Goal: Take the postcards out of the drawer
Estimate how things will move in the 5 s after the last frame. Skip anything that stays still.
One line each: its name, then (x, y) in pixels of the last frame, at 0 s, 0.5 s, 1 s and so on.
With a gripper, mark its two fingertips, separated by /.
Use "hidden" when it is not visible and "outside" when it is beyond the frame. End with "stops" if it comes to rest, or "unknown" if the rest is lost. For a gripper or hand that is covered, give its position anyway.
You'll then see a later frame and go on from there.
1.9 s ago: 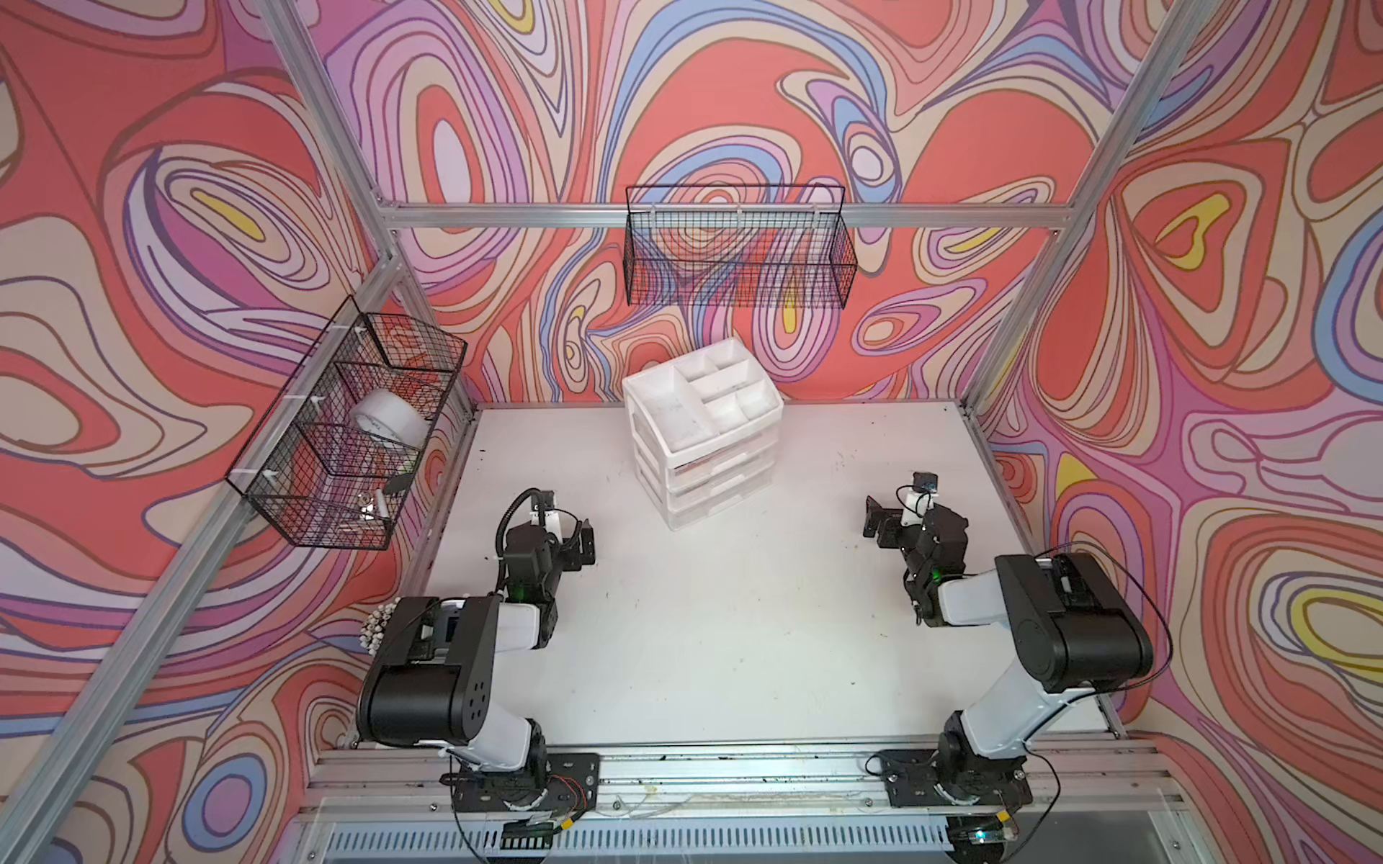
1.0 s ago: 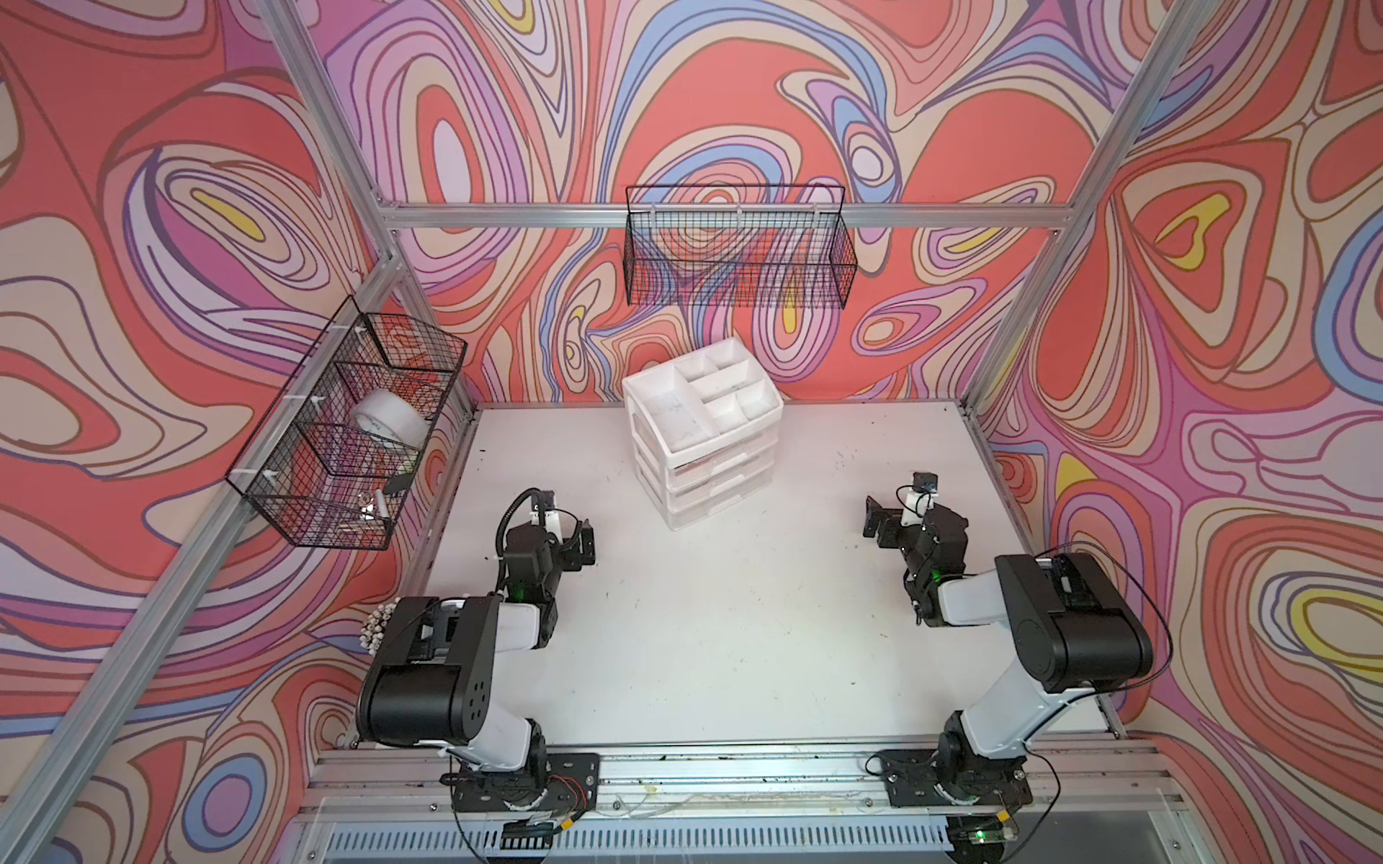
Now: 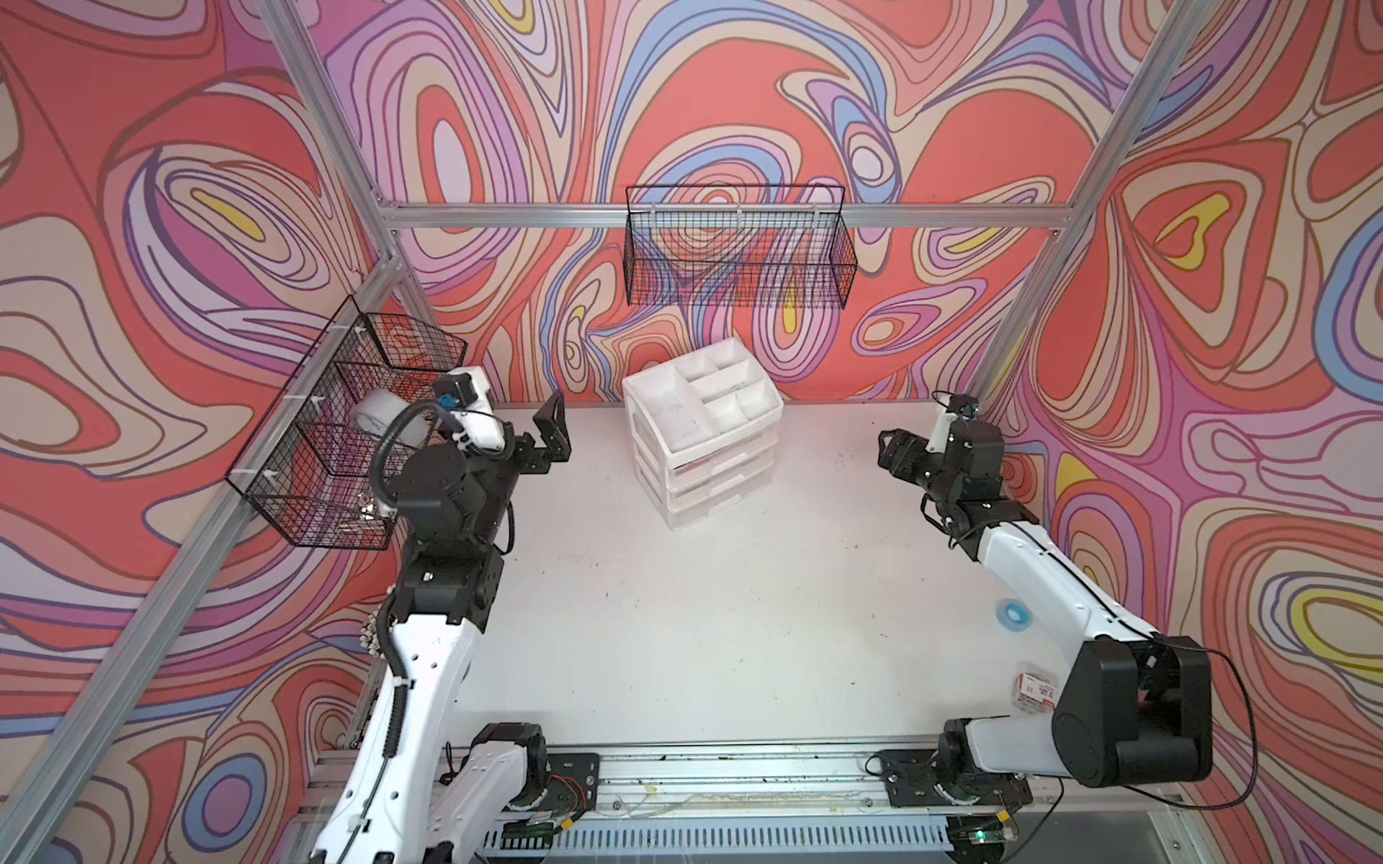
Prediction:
white plastic drawer organizer: (702, 430) (702, 430) (702, 430) (702, 430) (702, 430) (704, 430) (708, 430) (707, 431) (701, 433) (684, 451) (658, 483)
clear plastic drawer: (709, 438) (709, 438) (709, 438) (709, 438) (709, 438) (711, 438) (715, 438) (714, 438) (707, 439) (690, 456) (678, 473)
robot's left gripper: (497, 397)/(559, 394) (576, 371)/(615, 370) (625, 362)/(648, 362) (635, 368)/(652, 370) (634, 370)/(649, 373) (632, 376)/(647, 380) (633, 384)/(638, 386) (634, 391)/(646, 393) (643, 390)/(646, 391) (629, 427)/(632, 428) (589, 483)/(595, 484)
robot's right gripper: (881, 435)/(917, 449) (803, 449)/(835, 459) (780, 457)/(808, 465) (775, 463)/(802, 472) (770, 467)/(797, 475) (763, 468)/(791, 476) (761, 469)/(788, 477) (760, 463)/(786, 471) (758, 460)/(784, 468) (754, 459)/(780, 467) (734, 464)/(758, 472)

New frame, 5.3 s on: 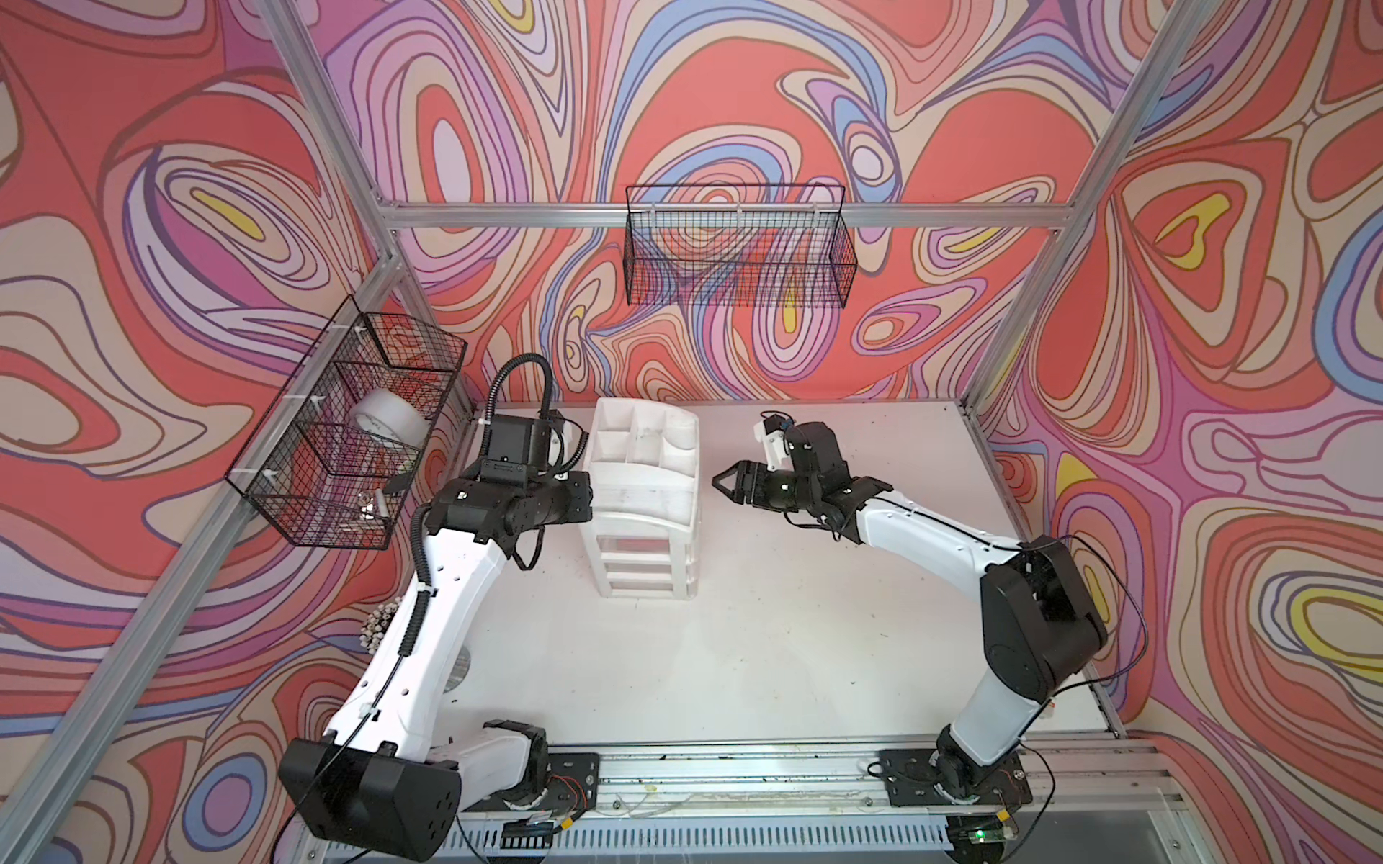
robot's left gripper: (575, 495)/(591, 494) (580, 460)/(599, 459) (595, 451)/(601, 450) (591, 446)/(594, 445) (591, 446)/(594, 445) (590, 445)/(593, 445) (590, 445)/(593, 445) (587, 445)/(590, 445) (583, 446)/(586, 446) (578, 454)/(581, 454) (570, 454)/(573, 453)
robot's right gripper: (714, 481)/(737, 487) (702, 489)/(725, 494) (702, 491)/(725, 495) (699, 486)/(718, 494) (691, 483)/(698, 498) (692, 479)/(693, 496) (688, 480)/(685, 497) (689, 480)/(684, 497) (698, 485)/(694, 499) (720, 486)/(715, 499) (704, 473)/(701, 486)

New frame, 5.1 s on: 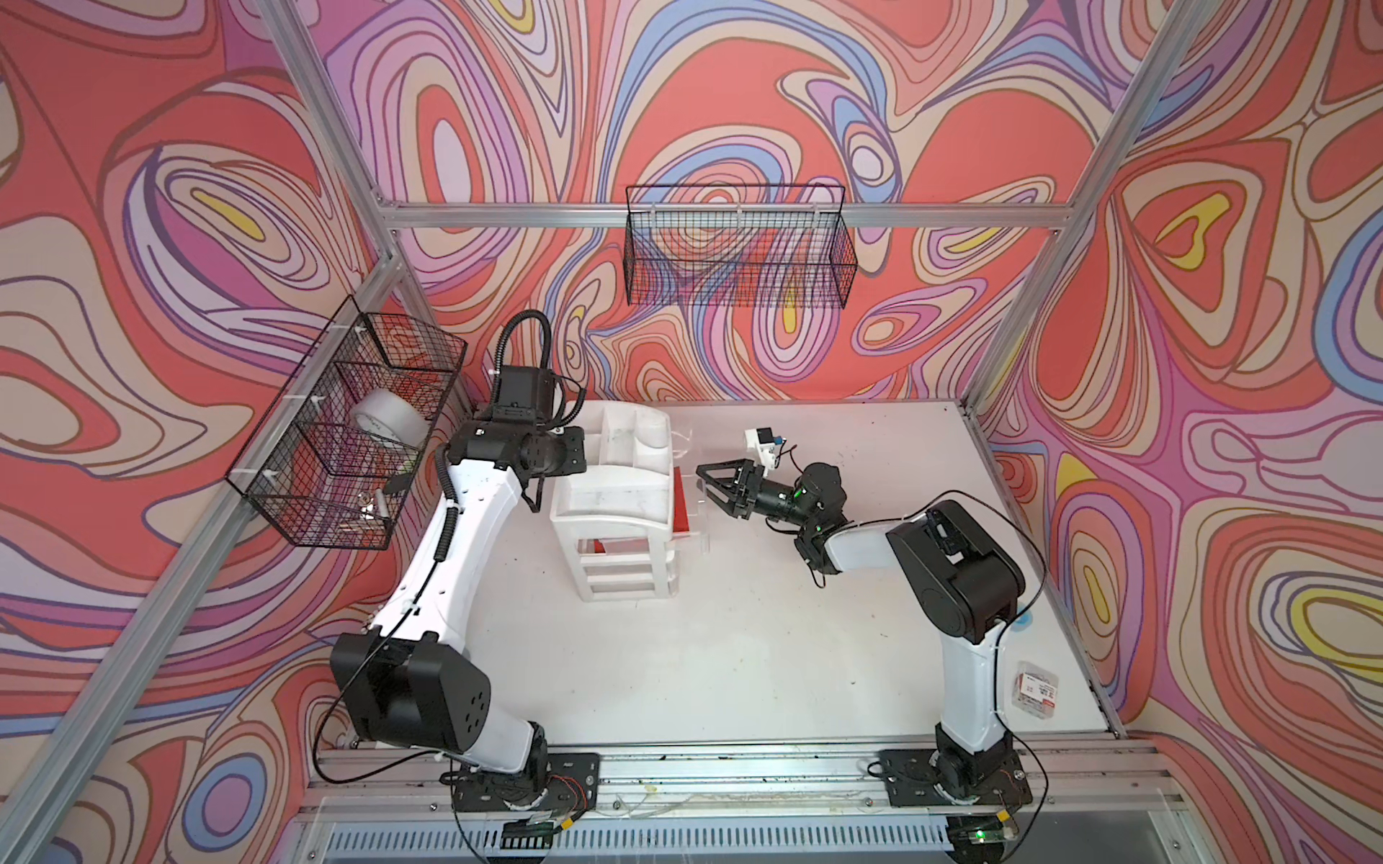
clear plastic drawer: (659, 486) (659, 486) (660, 486) (663, 486) (669, 486) (679, 484) (687, 484) (696, 484) stops
red postcard with white lettering: (661, 501) (661, 501) (661, 502) (663, 505) (669, 505) (677, 502) (686, 501) (694, 499) stops
robot's right gripper: (698, 469)/(698, 482) (695, 473)/(699, 483) (695, 476)/(699, 484) (700, 480)/(705, 488) (707, 483)/(711, 490) (715, 478)/(720, 485) (726, 477)/(731, 484) (733, 475)/(738, 483) (741, 474)/(746, 481) (744, 470)/(750, 478) (748, 462)/(758, 472)

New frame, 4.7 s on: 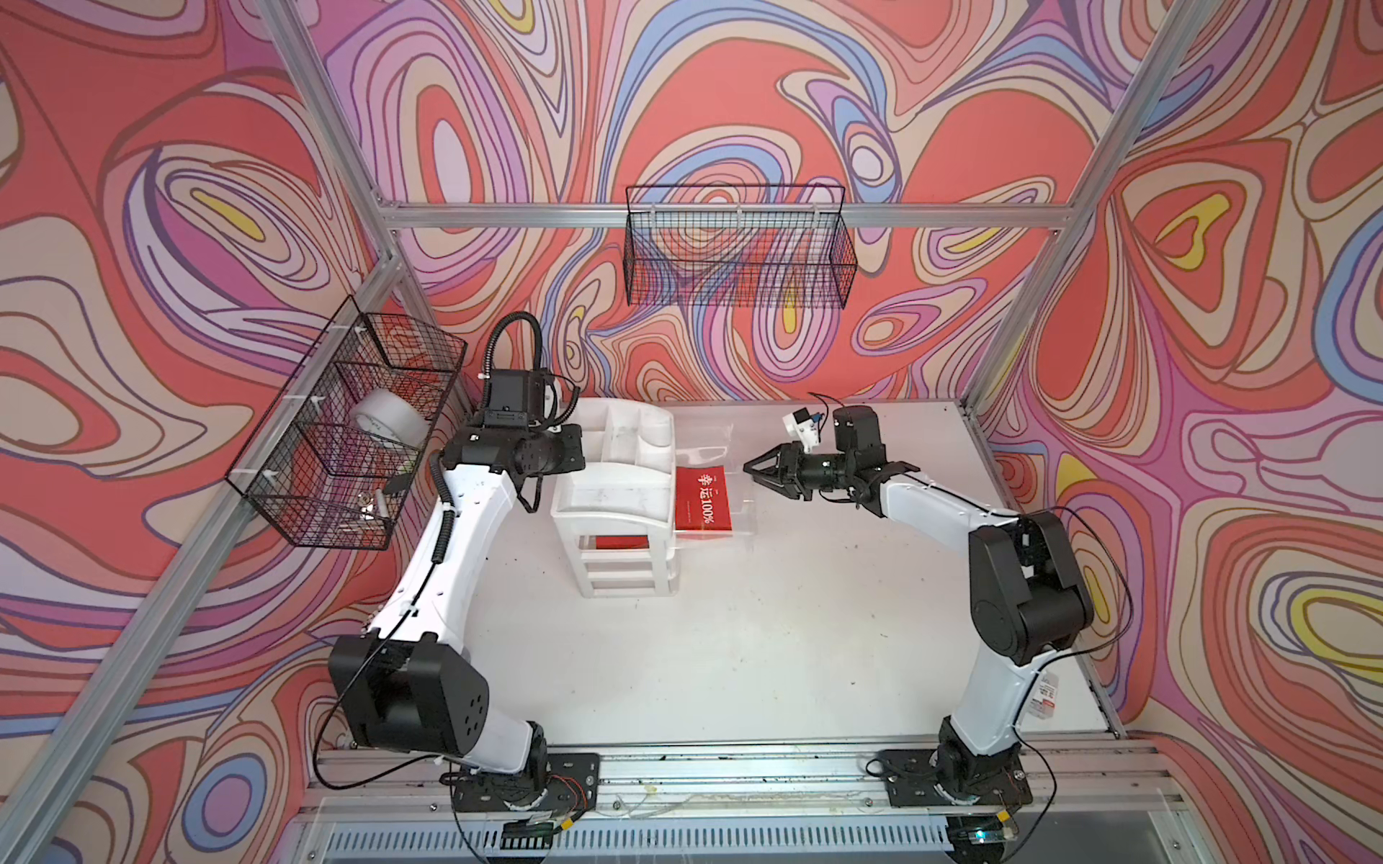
robot's right gripper: (745, 467)/(753, 476) (753, 456)/(764, 465) (737, 447)/(755, 452) (710, 457)/(734, 458) (698, 477)/(725, 476) (696, 485)/(725, 483) (688, 488)/(716, 486) (679, 490)/(703, 489) (676, 491)/(691, 490) stops

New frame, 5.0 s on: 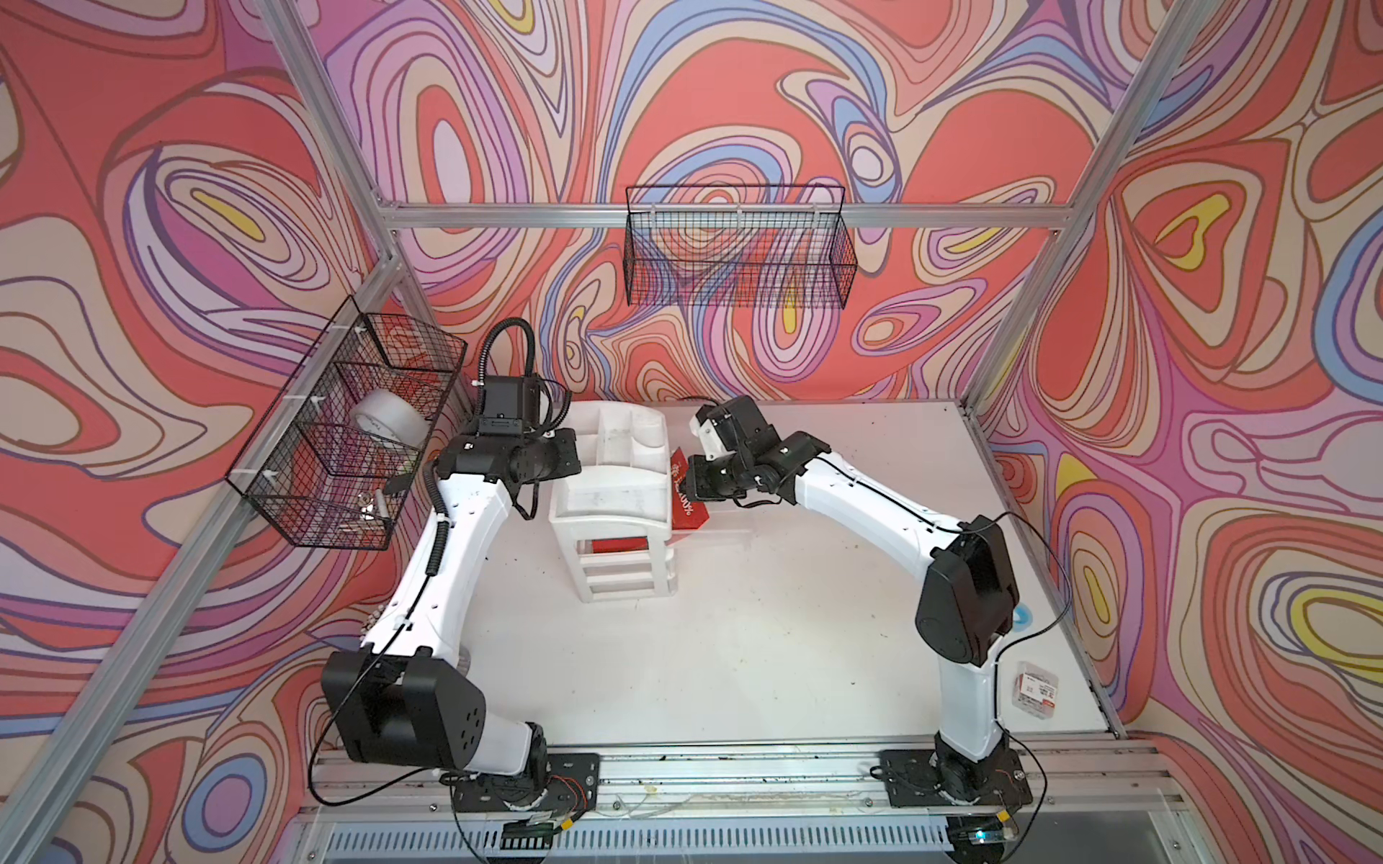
red postcard with white lettering: (683, 492) (689, 480) (712, 454) (727, 458) (727, 487) (728, 496) (728, 497) (727, 495) (717, 487) (715, 459) (725, 432)
robot's left gripper: (562, 453)/(567, 453) (548, 431)/(561, 429) (551, 421)/(570, 420) (641, 455)/(657, 461) (676, 470)/(690, 481) (690, 479)/(699, 489) (699, 488)/(702, 492) (701, 492)/(701, 492) (699, 490)/(699, 490) (696, 459)/(696, 459) (701, 434)/(701, 434)
robot's right gripper: (682, 487)/(682, 487) (693, 470)/(693, 470) (721, 427)/(721, 427) (732, 455)/(732, 455) (726, 482)/(726, 482) (726, 488)/(726, 488) (725, 489)/(725, 489) (725, 490)/(725, 490) (722, 469)/(728, 452) (751, 435)/(764, 431) (763, 440)/(778, 441)

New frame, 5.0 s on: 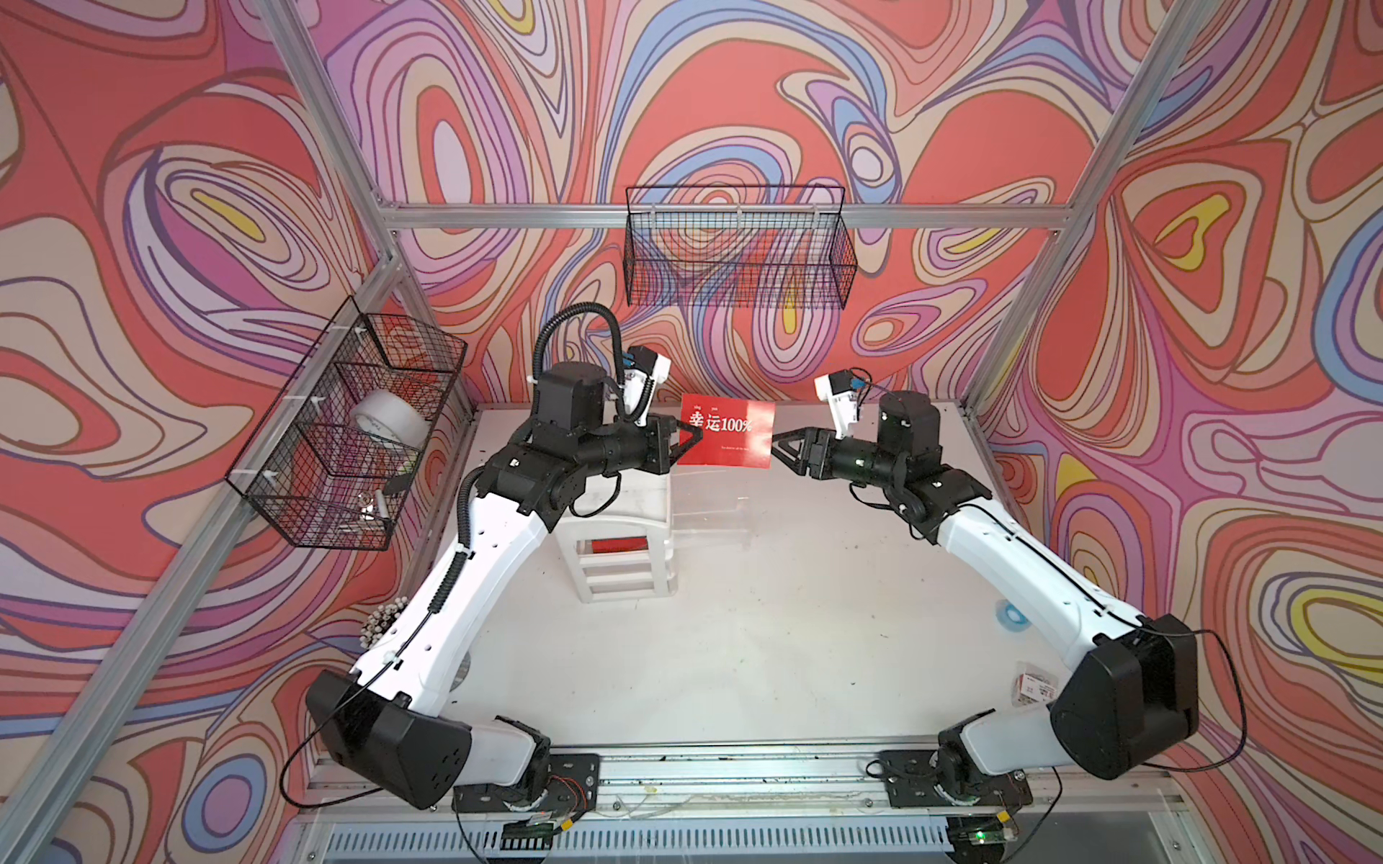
red postcard with white lettering: (726, 430) (713, 423) (724, 423) (733, 419) (737, 417) (739, 419) (776, 400) (802, 412) (802, 430) (791, 449) (782, 451)
robot's left gripper: (701, 433)/(701, 433) (694, 426)/(694, 426) (703, 427)/(703, 427) (712, 419)/(712, 419) (711, 422)/(711, 422) (702, 425)/(710, 425) (678, 444)/(689, 444) (624, 453)/(639, 453) (601, 483)/(619, 482) stops
robot's right gripper: (764, 441)/(778, 442) (774, 432)/(790, 435) (765, 420)/(774, 422) (757, 415)/(759, 415) (758, 415)/(758, 415) (763, 418)/(763, 418) (799, 400)/(799, 400) (837, 409)/(837, 409) (817, 425)/(817, 425) (806, 448)/(806, 448) (796, 448)/(798, 450)

